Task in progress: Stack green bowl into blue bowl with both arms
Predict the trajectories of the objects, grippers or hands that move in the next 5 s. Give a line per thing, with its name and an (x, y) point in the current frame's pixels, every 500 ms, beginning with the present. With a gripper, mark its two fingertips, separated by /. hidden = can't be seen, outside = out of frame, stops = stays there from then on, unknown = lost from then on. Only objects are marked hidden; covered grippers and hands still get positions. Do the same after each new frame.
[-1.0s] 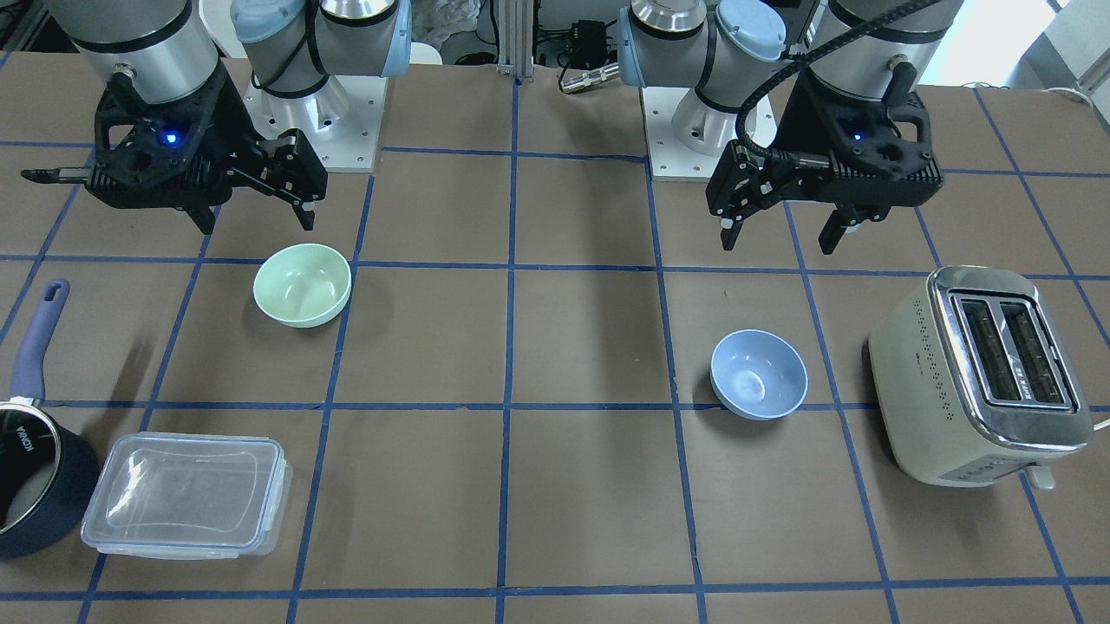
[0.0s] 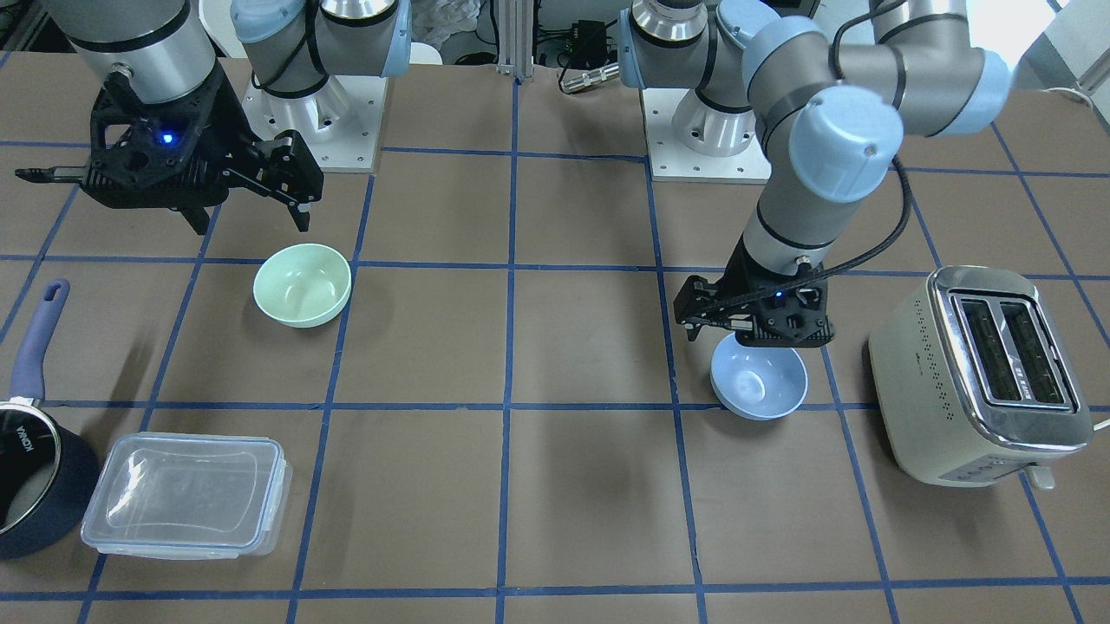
green bowl: (302, 284) (302, 284) (302, 284) (302, 284) (302, 284) (302, 284) (302, 286) (303, 295) (325, 308) (425, 341) (476, 355)
blue bowl: (758, 374) (733, 375) (707, 376) (682, 376) (622, 372) (562, 367) (515, 364) stops
robot's left gripper: (765, 333)/(695, 333) (741, 357)/(683, 359) (721, 372)/(692, 373) (638, 379)/(635, 380) (506, 362)/(503, 362) (483, 367)/(478, 368) (567, 383)/(510, 385) (711, 328)/(629, 323) (779, 256)/(692, 251) (813, 251)/(728, 250) (811, 253)/(725, 251)
robot's right gripper: (303, 227)/(211, 229) (306, 227)/(214, 230) (302, 233)/(211, 235) (256, 247)/(170, 247) (238, 267)/(163, 272) (265, 272)/(199, 278) (277, 281)/(235, 283) (258, 286)/(255, 286) (279, 304)/(277, 304) (378, 333)/(375, 333) (456, 351)/(453, 350)

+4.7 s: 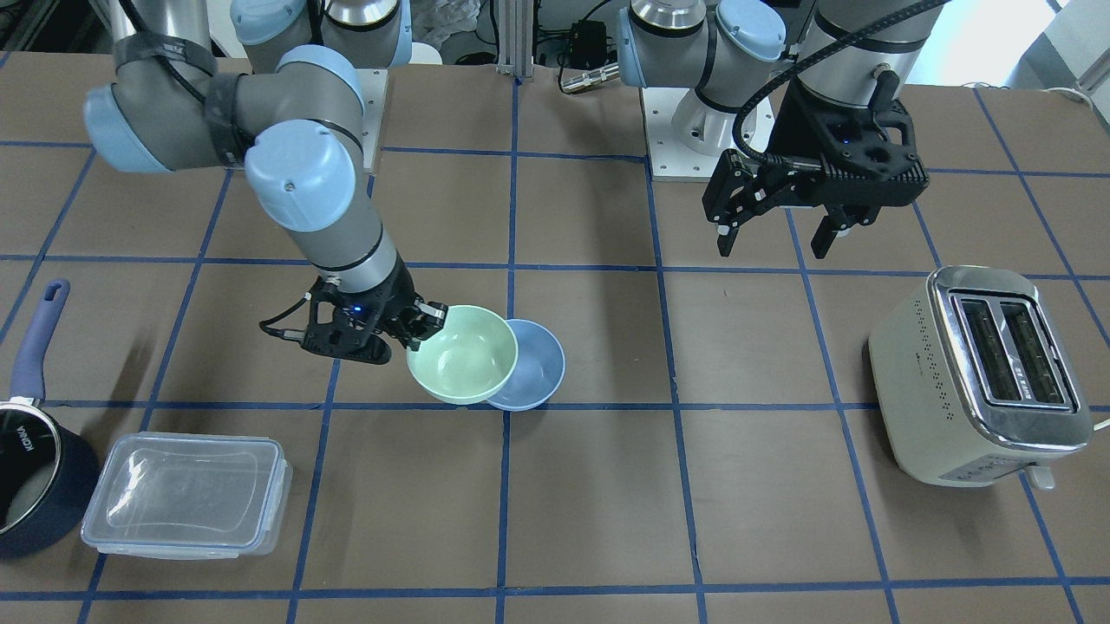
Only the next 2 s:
green bowl: (461, 354) (483, 356) (505, 359) (515, 361) (515, 361)
robot's right gripper: (413, 343)/(410, 342) (462, 352)/(459, 351) (470, 353)/(456, 351) (479, 346)/(413, 338) (353, 264)/(263, 262)

